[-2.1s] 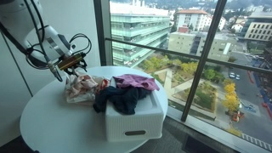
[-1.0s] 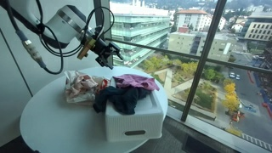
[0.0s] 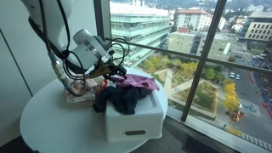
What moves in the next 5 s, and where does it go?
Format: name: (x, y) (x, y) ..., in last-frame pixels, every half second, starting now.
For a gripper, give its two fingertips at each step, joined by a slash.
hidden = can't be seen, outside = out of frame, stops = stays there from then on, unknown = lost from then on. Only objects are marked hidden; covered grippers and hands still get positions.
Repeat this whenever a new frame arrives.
pink cloth: (136, 82) (136, 82) (136, 82) (133, 78) (116, 68) (103, 70) (104, 82) (105, 86) (107, 84) (108, 81) (108, 82)
gripper: (126, 79)/(115, 82) (129, 79)/(120, 82) (127, 82)/(124, 82) (125, 69)/(124, 69) (118, 44)/(117, 44) (105, 55)/(104, 55) (112, 72)/(111, 72) (119, 81)/(118, 82) (125, 74)/(118, 77) (125, 59)/(117, 67) (122, 62)/(114, 70)

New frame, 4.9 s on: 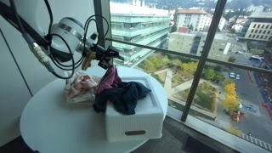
pink cloth: (108, 81) (106, 84) (102, 88) (95, 91) (91, 96) (89, 98) (90, 99) (91, 100) (93, 97) (91, 84) (81, 73)
gripper: (123, 60)/(116, 69) (121, 74)/(111, 77) (110, 84)/(99, 82) (101, 85)/(89, 83) (96, 92)/(83, 90) (90, 97)/(76, 97) (94, 98)/(80, 100) (96, 100)/(88, 102) (95, 96)/(94, 96) (93, 75)/(91, 76) (79, 62)/(77, 62)

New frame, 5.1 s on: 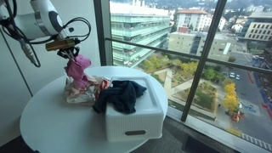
pink cloth: (78, 70) (76, 79) (80, 88) (81, 86) stops
dark navy garment: (120, 96) (120, 96) (120, 96) (120, 96) (120, 96) (120, 96) (120, 96) (120, 96) (120, 96) (119, 92) (118, 87)
gripper: (76, 62)/(75, 62) (75, 75)/(73, 75) (80, 89)/(79, 89) (83, 85)/(78, 88) (92, 71)/(80, 76) (111, 61)/(100, 67) (125, 67)/(114, 73) (129, 86)/(119, 87) (130, 95)/(121, 90) (127, 98)/(121, 94) (122, 92)/(120, 92)

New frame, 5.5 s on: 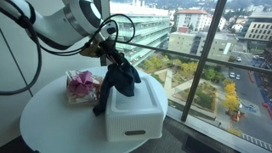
dark navy garment: (118, 83) (124, 49) (137, 26) (130, 43) (121, 65) (112, 86) (111, 91) (109, 90) (108, 90) (108, 92) (109, 92)
gripper: (123, 69)/(122, 69) (128, 19)/(127, 20) outside (132, 19)/(131, 20) (122, 52)/(121, 53) (116, 75)/(115, 75) (117, 87)/(113, 88) (120, 81)/(109, 83) (117, 84)/(104, 85) (118, 93)/(105, 94) (116, 91)/(109, 91)

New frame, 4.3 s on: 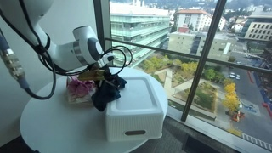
dark navy garment: (108, 92) (108, 92) (109, 91) (101, 80) (91, 76) (81, 77) (81, 80) (82, 83) stops
gripper: (118, 90)/(105, 90) (118, 93)/(108, 94) (113, 90)/(109, 90) (104, 77)/(102, 77) (90, 69)/(87, 69) (82, 72)/(80, 73) (84, 80)/(82, 81) (87, 84)/(85, 85) (88, 83)/(84, 85) (91, 73)/(80, 78) (89, 68)/(77, 72)

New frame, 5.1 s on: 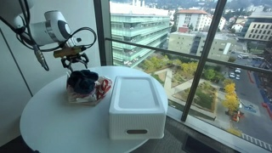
pink cloth: (81, 88) (81, 88) (81, 88) (81, 88) (82, 88) (83, 88) (84, 87) (86, 86) (87, 84) stops
dark navy garment: (82, 82) (82, 82) (82, 82) (83, 82) (84, 82) (84, 81) (85, 80) (86, 79) stops
white and red plastic bag: (88, 90) (88, 90) (88, 90) (89, 90) (89, 90) (90, 90) (90, 89) (91, 88) (92, 87) stops
gripper: (87, 68)/(74, 72) (72, 81)/(56, 83) (67, 90)/(51, 92) (67, 96)/(51, 98) (71, 100)/(56, 102) (76, 100)/(61, 102) (74, 97)/(61, 99) (75, 93)/(62, 96) (80, 91)/(68, 95) (82, 93)/(73, 97) (80, 95)/(78, 96)

